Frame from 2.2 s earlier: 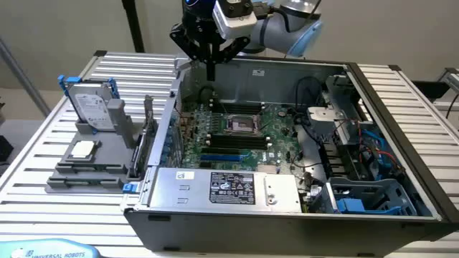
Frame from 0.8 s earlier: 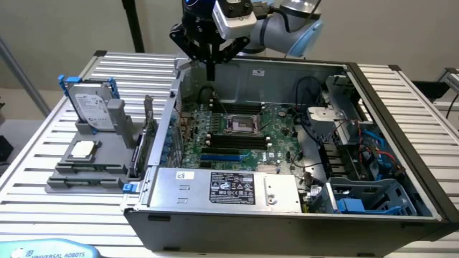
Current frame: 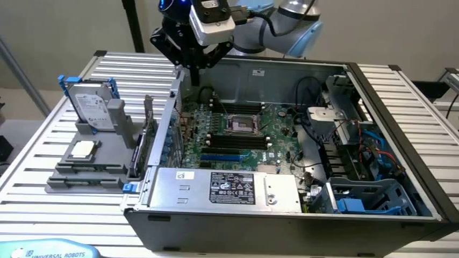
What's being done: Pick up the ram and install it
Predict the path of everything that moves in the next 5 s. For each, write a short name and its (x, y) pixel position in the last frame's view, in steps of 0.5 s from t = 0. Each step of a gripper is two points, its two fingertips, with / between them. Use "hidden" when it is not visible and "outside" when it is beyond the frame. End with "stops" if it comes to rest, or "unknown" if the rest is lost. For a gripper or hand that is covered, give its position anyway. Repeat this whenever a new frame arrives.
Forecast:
gripper: (199, 83)/(199, 83) (186, 85)/(186, 85) (173, 87)/(172, 87) (160, 88)/(159, 88) (146, 90)/(145, 90) (132, 92)/(132, 92) (119, 95)/(118, 95) (105, 98)/(105, 98) (91, 100)/(91, 100) (77, 103)/(77, 103) (63, 105)/(63, 105)

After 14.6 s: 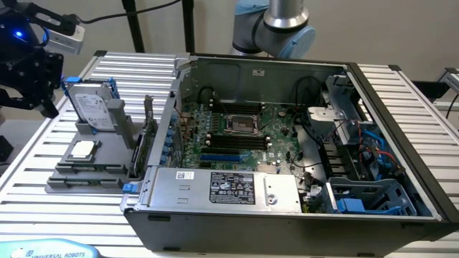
gripper: (51, 115)/(51, 115) (52, 117)/(52, 117) (52, 118)/(52, 119) (54, 121)/(54, 121) (58, 124)/(57, 124) (59, 128)/(59, 129) (62, 133)/(62, 133) (66, 135)/(63, 141) (69, 138)/(64, 147) (71, 142)/(66, 151) (72, 145)/(67, 154)

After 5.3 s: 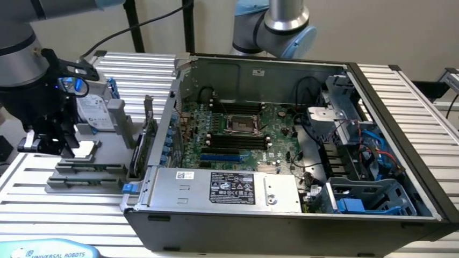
gripper: (73, 147)/(69, 156) (75, 151)/(70, 160) (76, 154)/(72, 163) (78, 158)/(74, 167) (79, 162)/(75, 171) (81, 165)/(77, 174) (83, 169)/(79, 178) (85, 172)/(82, 181) (87, 175)/(83, 184) stops

